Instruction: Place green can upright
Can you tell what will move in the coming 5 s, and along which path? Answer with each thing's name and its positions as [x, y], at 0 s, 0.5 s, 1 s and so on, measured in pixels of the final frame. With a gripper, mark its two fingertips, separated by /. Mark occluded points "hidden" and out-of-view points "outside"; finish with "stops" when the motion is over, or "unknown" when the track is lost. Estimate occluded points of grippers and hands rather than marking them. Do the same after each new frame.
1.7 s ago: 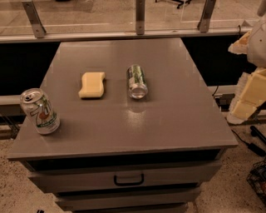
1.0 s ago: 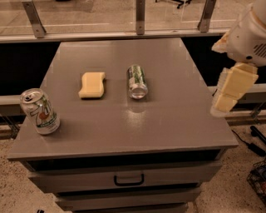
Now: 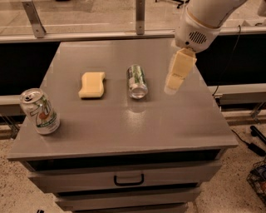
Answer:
robot gripper: [169, 91]/[172, 44] [159, 85]/[173, 43] [146, 80]/[170, 45] [133, 76]/[167, 48] [126, 73]/[167, 51] [123, 74]/[166, 55] [119, 77]/[166, 60] [115, 81]/[165, 66] [114, 81]/[165, 69] [115, 79]/[165, 71] [115, 77]/[165, 74]

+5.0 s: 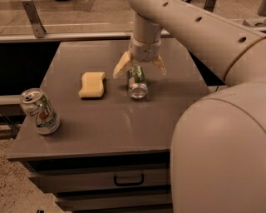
green can: [137, 82] [137, 82] [137, 82] [137, 82] [137, 82] [137, 82] [139, 82] [141, 82] [141, 82] [142, 82] [144, 83]
robot gripper: [115, 77]/[165, 74] [115, 77]/[165, 75] [115, 77]/[165, 76] [114, 79]/[165, 76] [114, 80]/[165, 77] [118, 82]/[161, 79] [124, 84]/[156, 80] [129, 85]/[152, 81] [129, 85]/[152, 81] [130, 85]/[152, 81] [132, 85]/[154, 81]

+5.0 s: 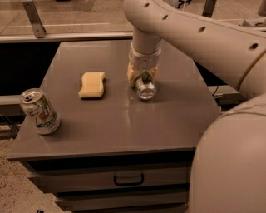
green can: [144, 83] [154, 75] [164, 68] [163, 68] [164, 69] [168, 62] [172, 56] [174, 55] [173, 55] [172, 54] [170, 54]
robot gripper: [132, 85]/[154, 81] [140, 76]/[162, 70] [148, 66]/[170, 59] [146, 65]/[168, 58] [147, 66]/[168, 59] [153, 57]/[166, 52] [158, 47]/[165, 44] [160, 47]/[166, 43] [159, 49]/[165, 41] [157, 51]/[165, 38] [156, 53]/[165, 36]

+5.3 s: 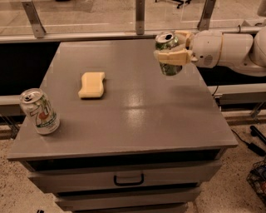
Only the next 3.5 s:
green can: [169, 53] [169, 57] [169, 61] [170, 65] [171, 69] [173, 72] [174, 74] [175, 76]
robot gripper: [155, 55]/[165, 35] [156, 57]/[165, 39] [158, 61]/[166, 43] [160, 65]/[167, 47] [162, 69]/[168, 51] [164, 72]/[169, 55] [165, 76]/[168, 57] [169, 84]/[167, 57]

